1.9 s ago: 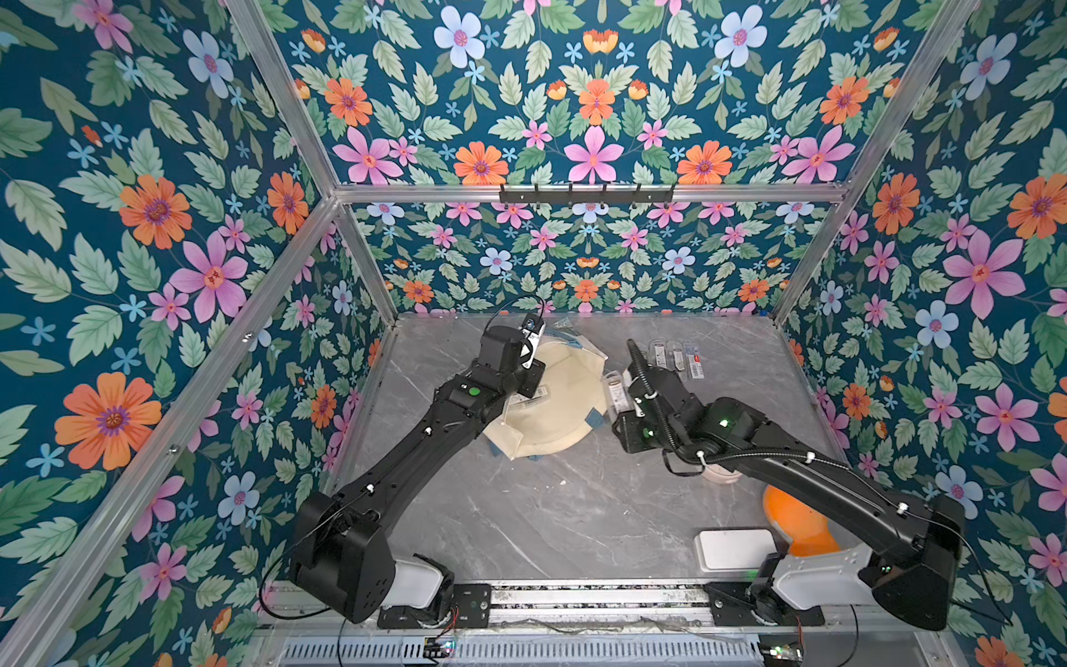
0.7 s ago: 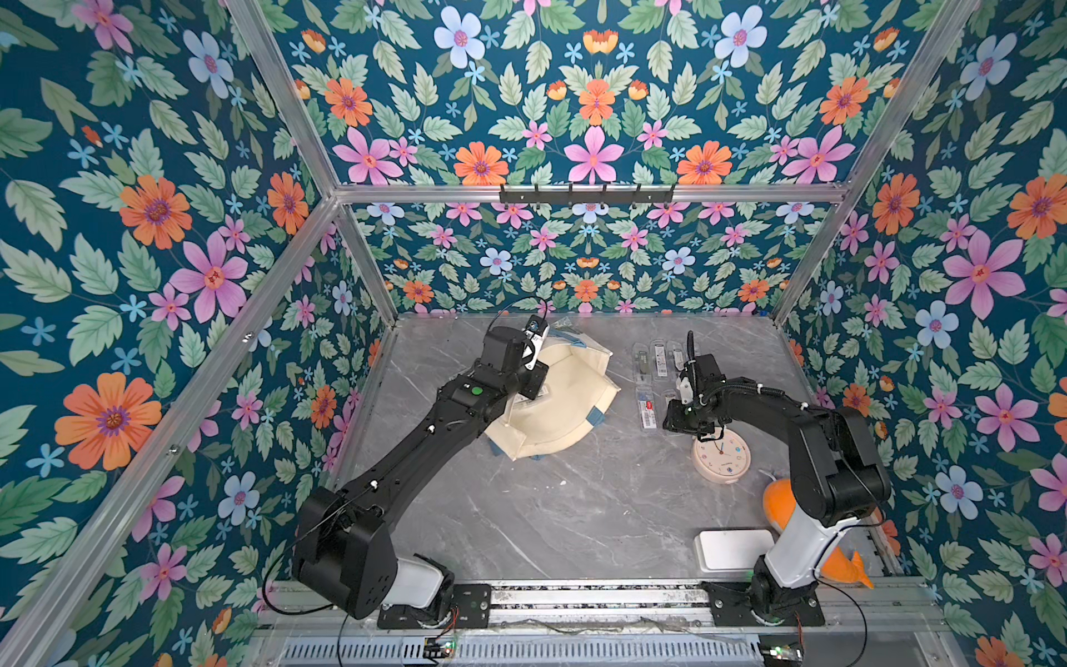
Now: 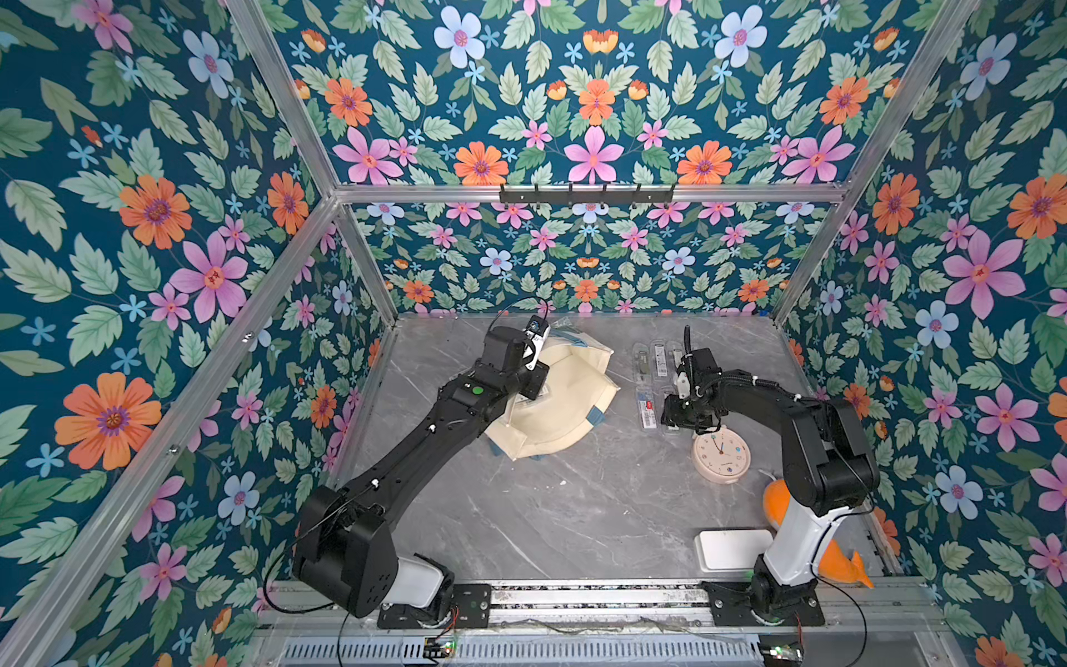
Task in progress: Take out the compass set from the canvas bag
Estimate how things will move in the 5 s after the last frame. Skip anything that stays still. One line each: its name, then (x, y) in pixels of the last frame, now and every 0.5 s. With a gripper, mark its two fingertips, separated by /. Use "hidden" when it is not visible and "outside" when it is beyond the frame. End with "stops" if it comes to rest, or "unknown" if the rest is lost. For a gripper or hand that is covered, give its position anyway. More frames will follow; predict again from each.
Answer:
robot's right gripper: (662, 422)/(680, 424) (662, 419)/(678, 421) (660, 417)/(679, 419) (647, 403)/(669, 405) (555, 414)/(572, 421) (533, 400)/(552, 416) (534, 402)/(553, 418) (539, 399)/(552, 409) (530, 396)/(545, 403) (519, 397)/(540, 395) (526, 404)/(552, 395)

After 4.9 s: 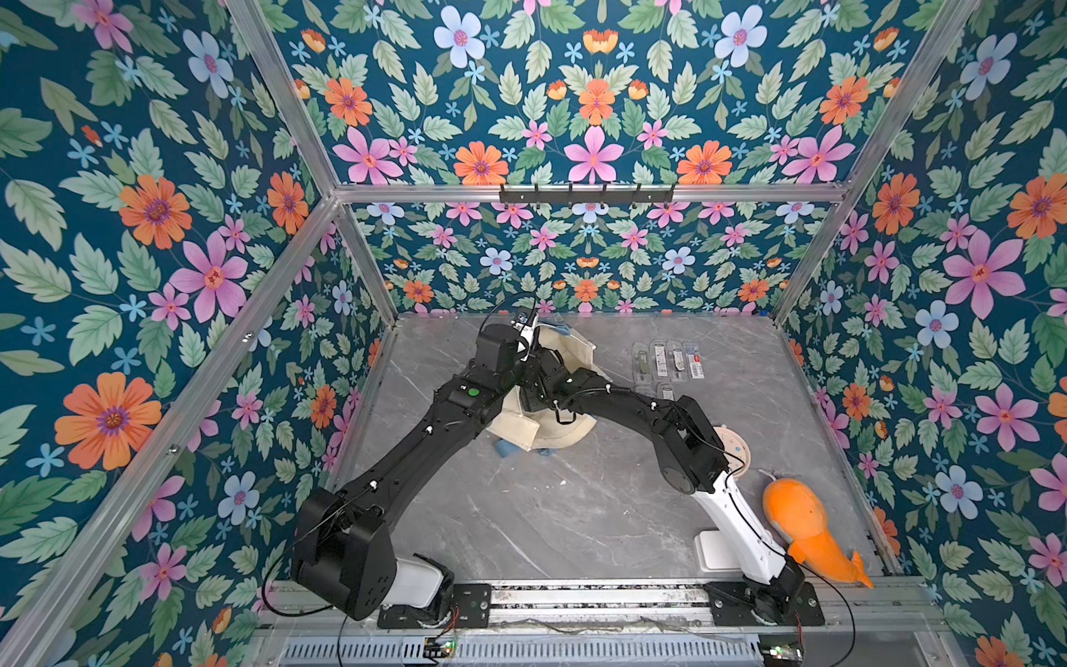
clear compass set case: hidden hidden hidden hidden hidden hidden hidden hidden (582, 430) (643, 409) (693, 402)
robot's left gripper: (532, 351)/(533, 352) (539, 359)/(540, 360) (545, 361)/(546, 362) (543, 356)/(544, 357) (535, 352)/(536, 353) (535, 354)/(536, 355) (545, 360)/(546, 361) (550, 365)/(552, 366) stops
robot's right gripper: (523, 399)/(549, 391) (541, 423)/(564, 410) (523, 424)/(547, 398) (519, 409)/(541, 384) (530, 411)/(546, 396) (539, 416)/(546, 411) (546, 420)/(550, 417) (556, 426)/(561, 424) (575, 436)/(581, 434) (652, 425)/(657, 425) (696, 410)/(700, 414)

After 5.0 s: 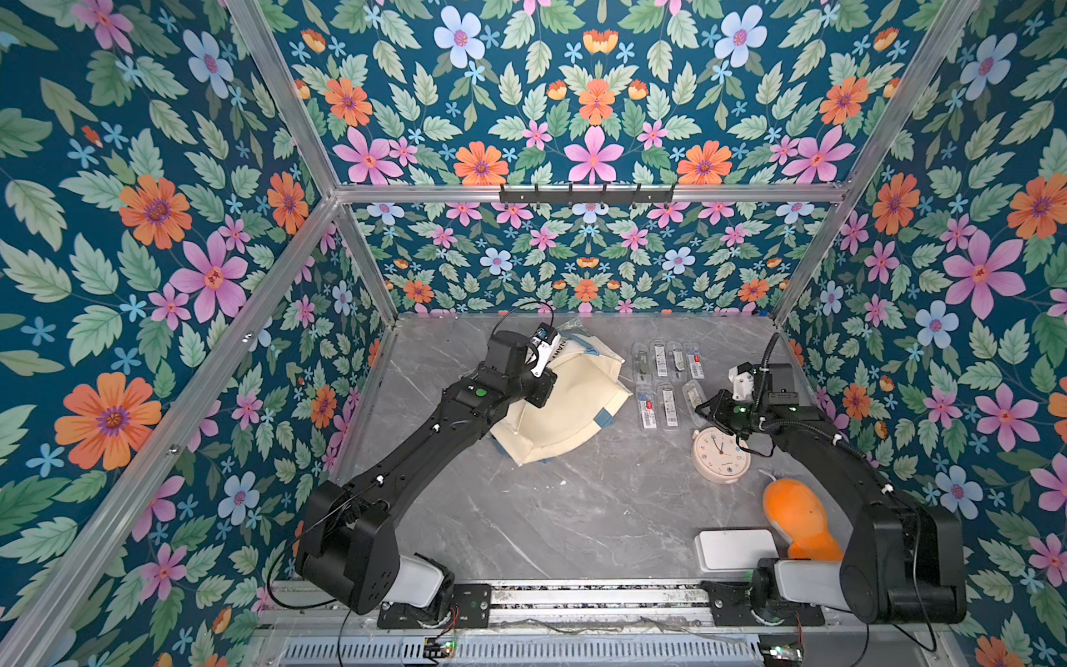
robot's right gripper: (696, 410)/(701, 413) (694, 415)/(699, 418) (688, 411)/(693, 414) (689, 411)/(701, 419) (685, 406)/(698, 414) (678, 402)/(691, 410) (641, 391)/(657, 397) (552, 386)/(564, 395) stops

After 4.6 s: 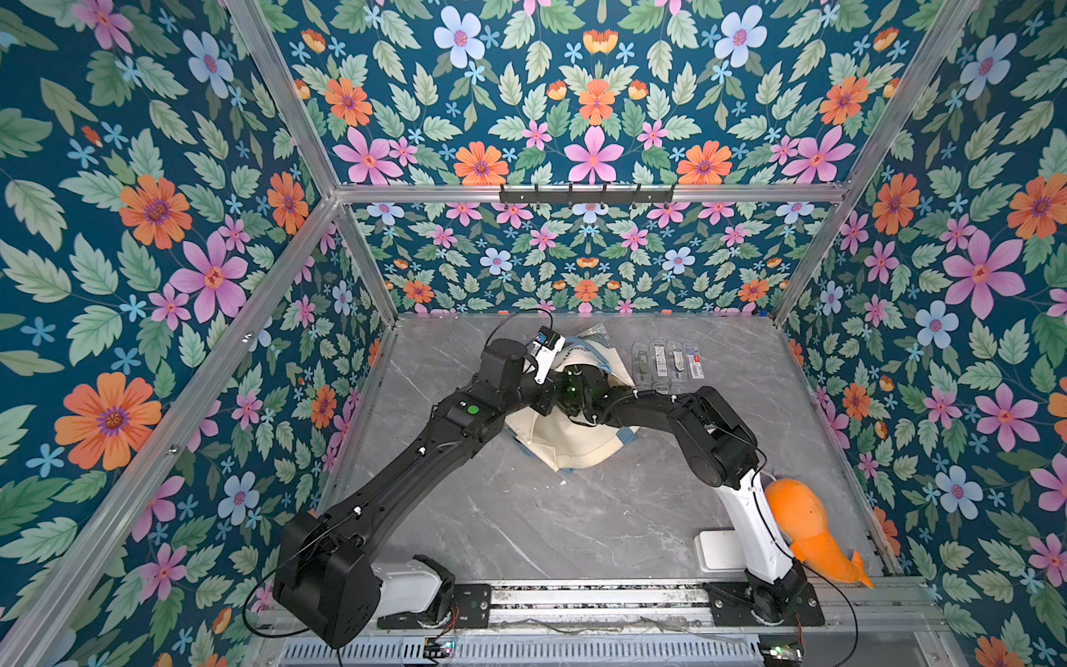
cream canvas bag: (570, 402) (567, 399) (565, 396) (565, 398) (566, 403) (568, 404) (567, 405) (561, 398) (555, 391) stops
clear compass set case: hidden hidden hidden hidden hidden hidden hidden hidden (582, 404) (661, 403) (719, 403)
robot's left gripper: (561, 375)/(562, 376) (556, 376)/(557, 376) (552, 372)/(553, 373) (551, 369)/(553, 369) (558, 377)/(559, 378) (561, 377)/(562, 378) (560, 376)/(561, 377) (540, 362)/(541, 362) (528, 354)/(530, 354) (519, 354)/(521, 354) (519, 356)/(521, 357)
robot's right gripper: (542, 386)/(555, 397) (549, 389)/(560, 396) (554, 390)/(568, 393) (552, 393)/(567, 398) (542, 389)/(555, 398) (539, 380)/(548, 389) (534, 383)/(538, 387) (551, 379)/(555, 381) (571, 373)/(576, 374) (686, 373)/(692, 375) (715, 380)/(722, 381)

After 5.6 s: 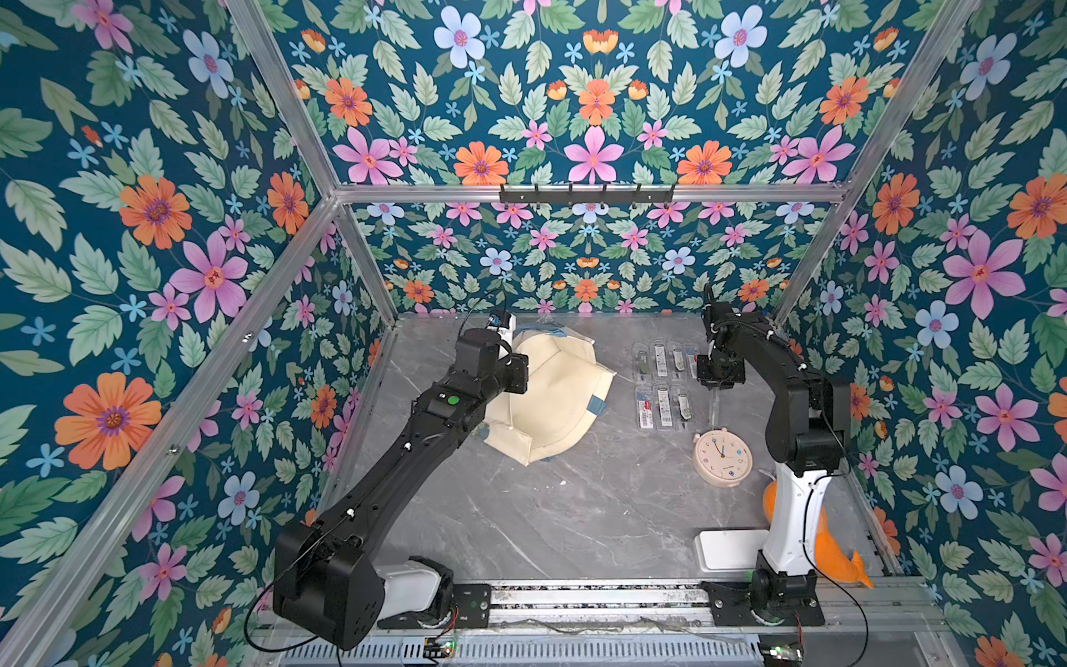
robot's left gripper: (518, 357)/(520, 357) (518, 357)/(519, 357) (514, 353)/(515, 353) (513, 352)/(514, 351) (507, 363)/(508, 363) (497, 361)/(498, 361) (499, 379)/(508, 367) (457, 363)/(494, 351) (421, 411)/(462, 401) (420, 409)/(459, 402) (420, 415)/(459, 409)
robot's right gripper: (711, 388)/(717, 389) (699, 394)/(714, 395) (701, 389)/(717, 393) (641, 397)/(656, 410) (593, 408)/(605, 418) (579, 365)/(579, 365) (590, 355)/(590, 355) (624, 347)/(654, 347) (700, 430)/(737, 426) (699, 416)/(735, 414) (713, 413)/(749, 418)

